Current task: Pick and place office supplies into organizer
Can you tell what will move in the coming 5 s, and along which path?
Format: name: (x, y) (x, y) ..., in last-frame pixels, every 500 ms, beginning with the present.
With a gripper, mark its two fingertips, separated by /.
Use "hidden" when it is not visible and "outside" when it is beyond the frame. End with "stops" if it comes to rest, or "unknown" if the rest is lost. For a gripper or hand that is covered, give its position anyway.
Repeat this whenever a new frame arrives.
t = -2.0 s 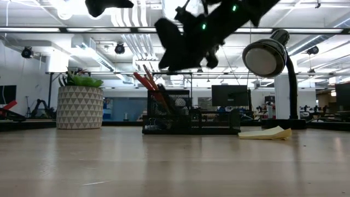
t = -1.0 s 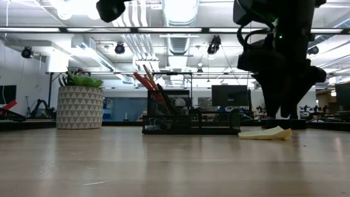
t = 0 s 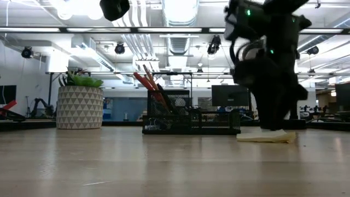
yellow sticky note pad: (266, 137) (266, 136) (266, 136) (255, 137) (242, 135) (237, 135) (235, 133) (232, 126) (224, 114) (217, 106) (216, 115)
robot's left gripper: outside outside outside outside outside outside outside outside outside outside (138, 0)/outside
robot's right gripper: (261, 130)/(270, 132) (260, 125)/(269, 127) (277, 138)/(286, 139) (264, 138)/(272, 139) (246, 128)/(257, 129) (238, 135)/(249, 135) (239, 138)/(243, 137) (246, 128)/(246, 128) (221, 72)/(221, 72) (219, 93)/(220, 93) (218, 106)/(220, 106)

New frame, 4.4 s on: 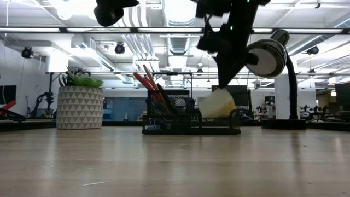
yellow sticky note pad: (217, 105) (216, 113) (216, 122) (215, 127) stops
robot's left gripper: outside (138, 0)/outside outside outside outside outside outside (71, 11)/outside (80, 30)/(68, 15) (81, 39)/(71, 25) (83, 36)/(73, 22)
robot's right gripper: (221, 88)/(221, 88) (217, 106)/(217, 106) (208, 93)/(217, 92) outside outside outside outside outside/(262, 11) (280, 19)/(272, 35) stops

